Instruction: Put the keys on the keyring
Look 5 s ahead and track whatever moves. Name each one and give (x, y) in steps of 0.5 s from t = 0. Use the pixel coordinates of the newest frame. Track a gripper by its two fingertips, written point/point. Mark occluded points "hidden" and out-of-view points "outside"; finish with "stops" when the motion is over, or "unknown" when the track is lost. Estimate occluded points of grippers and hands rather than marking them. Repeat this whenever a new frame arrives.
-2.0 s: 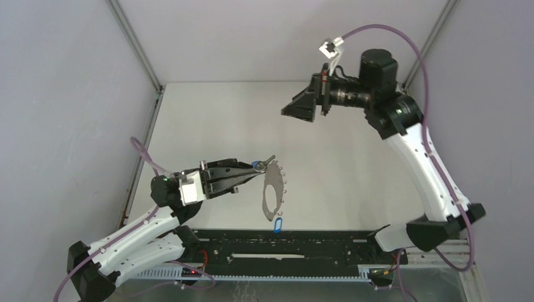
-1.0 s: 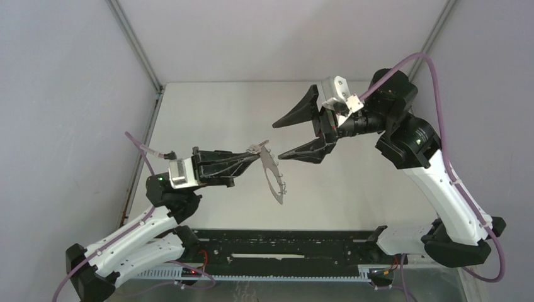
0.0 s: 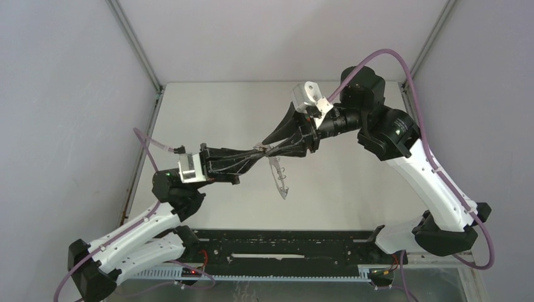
metal keyring plate: (277, 174) (277, 172) (275, 171) (281, 171) (285, 180) (279, 192) (275, 190) (278, 179) (286, 186) (277, 186) (277, 187)
key with blue tag: (263, 148) (261, 148) (267, 147) (272, 149) (271, 165) (273, 172) (274, 174) (277, 166) (280, 168) (274, 168) (274, 164)
key with blue tag: hidden (285, 193) (282, 193) (274, 191) (287, 203) (272, 215) (266, 209) (270, 193) (280, 213) (268, 202) (279, 204)
robot's left gripper: (265, 151)/(265, 151) (265, 151)/(265, 151) (268, 150)/(268, 151) (269, 151)/(270, 157) (266, 150)/(269, 162) (272, 167)/(272, 172) (272, 170)/(272, 170) (272, 174)/(272, 174) (271, 152)/(272, 177) (273, 155)/(274, 173) (275, 164)/(275, 165)
robot's right gripper: (266, 153)/(263, 143) (263, 149)/(262, 145) (266, 146)/(266, 146) (274, 147)/(274, 147) (276, 160)/(276, 160) (277, 165)/(277, 165) (277, 165)/(277, 165) (280, 153)/(280, 153) (283, 160)/(283, 160) (277, 162)/(277, 162) (276, 163)/(276, 163)

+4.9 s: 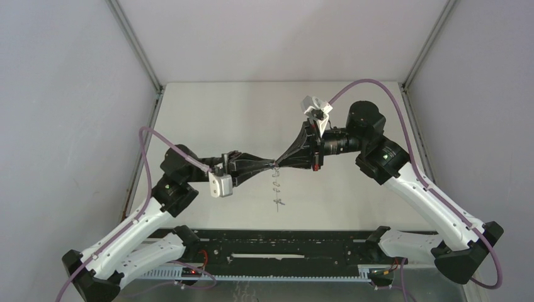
key with blue tag: (275, 166) (271, 157) (272, 152) (271, 153) (280, 167) (275, 175) (273, 175) (273, 181) (271, 179) stops
key with blue tag: (279, 203) (279, 205) (281, 200) (282, 204) (281, 204) (284, 204) (277, 212) (276, 216) (277, 213) (278, 209) (273, 214)
robot's left gripper: (275, 163)/(275, 165) (276, 163)/(276, 163) (277, 159)/(277, 159) (275, 158)/(274, 159) (269, 151)/(267, 171) (267, 153)/(269, 170) (273, 164)/(273, 182) (276, 167)/(276, 175) (276, 173)/(276, 173) stops
robot's right gripper: (276, 163)/(276, 163) (278, 164)/(278, 164) (281, 159)/(281, 159) (283, 156)/(283, 156) (283, 160)/(283, 160) (280, 164)/(280, 164) (278, 166)/(278, 166) (277, 169)/(277, 169) (277, 170)/(277, 170) (285, 170)/(284, 157) (279, 176)/(278, 169)

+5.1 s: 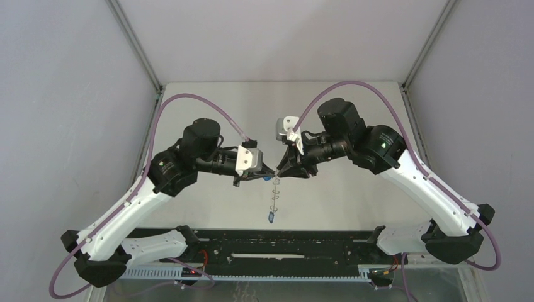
key with blue tag: (271, 217) (273, 206) (266, 214) (261, 215) (278, 201) (285, 206) (292, 212) (285, 214) (287, 214) (280, 217) (273, 211)
robot's left gripper: (275, 174)/(275, 174) (274, 171)/(273, 178) (272, 165)/(271, 175) (271, 167)/(271, 168) (271, 170)/(271, 170) (273, 164)/(273, 166) (269, 156)/(271, 167) (273, 168)/(273, 177) (274, 173)/(274, 179) (274, 176)/(274, 176) (272, 178)/(272, 178)
robot's right gripper: (278, 174)/(278, 169) (275, 171)/(275, 171) (278, 168)/(278, 168) (277, 170)/(277, 170) (275, 168)/(275, 168) (276, 160)/(276, 160) (279, 163)/(279, 163) (279, 168)/(279, 168) (276, 173)/(276, 173) (276, 175)/(275, 170) (275, 168)/(275, 160)

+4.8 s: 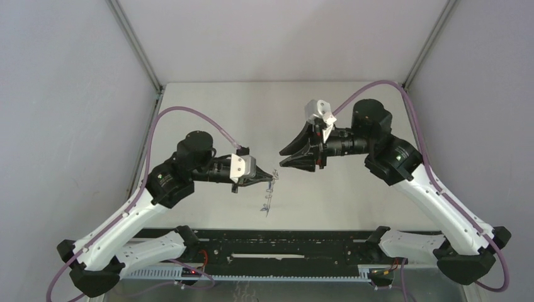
key with blue tag: (271, 182) (269, 183) (269, 183) (271, 180) (276, 171) (273, 175) (268, 177) stops
key with blue tag: (264, 209) (283, 214) (270, 216) (265, 206) (271, 213) (263, 224) (278, 213) (281, 204) (267, 218) (272, 214) (276, 199)
robot's left gripper: (273, 178)/(273, 178) (272, 177)/(272, 177) (272, 177)/(272, 177) (270, 173)/(270, 180) (271, 160)/(272, 172) (270, 164)/(270, 177) (273, 169)/(274, 179) (269, 167)/(270, 171) (270, 173)/(270, 173) (270, 177)/(270, 177) (269, 180)/(269, 184)
robot's right gripper: (280, 163)/(279, 154) (275, 179)/(275, 173) (272, 177)/(272, 174) (272, 172)/(272, 172) (278, 169)/(278, 169) (279, 170)/(279, 170) (276, 169)/(276, 169) stops

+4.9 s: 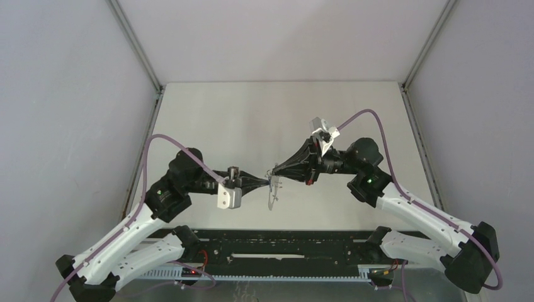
key with blue tag: (275, 199) (284, 205) (279, 217) (271, 212) (273, 215) (276, 217) (271, 207) (267, 206) (265, 207) (263, 208) (273, 208)
robot's left gripper: (269, 183)/(269, 183) (264, 158)/(267, 174) (268, 170)/(268, 183) (268, 173)/(268, 181) (269, 175)/(269, 180) (271, 178)/(271, 178) (271, 179)/(271, 179) (270, 178)/(270, 178) (270, 179)/(270, 179) (267, 175)/(267, 184) (269, 171)/(269, 179)
robot's right gripper: (272, 170)/(272, 170) (275, 171)/(275, 171) (273, 175)/(273, 175) (271, 177)/(271, 177) (271, 176)/(271, 176) (271, 174)/(271, 173) (277, 170)/(277, 157) (271, 178)/(271, 171) (269, 178)/(269, 176) (271, 175)/(271, 175) (269, 171)/(269, 171)

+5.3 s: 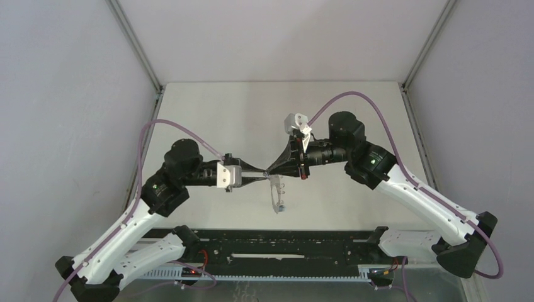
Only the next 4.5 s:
metal keyring plate: (277, 193) (275, 181) (276, 190) (277, 191) (277, 189) (277, 187) (277, 183) (272, 177) (269, 166) (267, 152)
key with blue tag: (267, 175) (266, 176) (266, 174) (270, 175) (271, 179) (272, 176) (273, 167) (272, 167) (274, 158) hidden
key with blue tag: (281, 208) (285, 185) (267, 207) (284, 212) (291, 211) (283, 210) (272, 204) (265, 195) (265, 183) hidden
robot's left gripper: (267, 173)/(267, 177) (266, 179)/(266, 179) (265, 176)/(265, 176) (266, 172)/(266, 182) (272, 172)/(272, 172) (271, 170)/(271, 170) (269, 176)/(268, 204) (272, 175)/(278, 202) (265, 167)/(265, 167) (259, 161)/(259, 161)
robot's right gripper: (267, 171)/(267, 171) (265, 170)/(265, 170) (269, 170)/(269, 170) (273, 166)/(273, 166) (270, 166)/(270, 166) (270, 166)/(270, 166) (275, 162)/(275, 162) (271, 153)/(271, 153) (275, 152)/(275, 152) (281, 153)/(301, 142)

